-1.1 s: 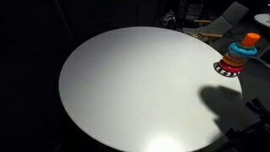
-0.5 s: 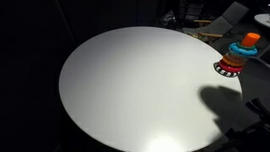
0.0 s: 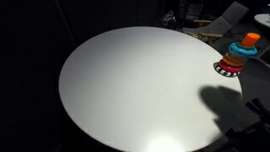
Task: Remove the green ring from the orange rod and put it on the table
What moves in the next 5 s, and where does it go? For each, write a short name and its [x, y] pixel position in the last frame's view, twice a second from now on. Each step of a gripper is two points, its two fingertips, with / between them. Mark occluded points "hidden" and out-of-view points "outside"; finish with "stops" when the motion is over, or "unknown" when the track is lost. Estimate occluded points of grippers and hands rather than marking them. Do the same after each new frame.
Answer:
black robot gripper: outside outside outside outside [256, 31]/[268, 38] [247, 40]/[264, 46] [246, 41]/[263, 48] [243, 43]/[260, 50] [240, 45]/[257, 51] [237, 47]/[255, 53] [238, 46]/[251, 50]

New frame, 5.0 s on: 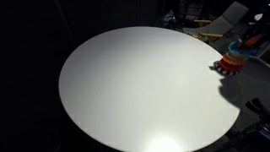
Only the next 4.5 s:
green ring: [246, 45] [248, 43] [250, 30] [243, 32] [235, 54] [226, 76] [220, 91] [218, 95] stops
black robot gripper: [238, 46]/[251, 50] [240, 43]/[253, 47] [243, 32]/[256, 33] [238, 32]/[251, 35] [230, 53]/[244, 55] [226, 70]/[243, 68] [227, 80]/[242, 75] [236, 79]/[241, 70] [244, 67]/[242, 57] [247, 60]/[244, 49]

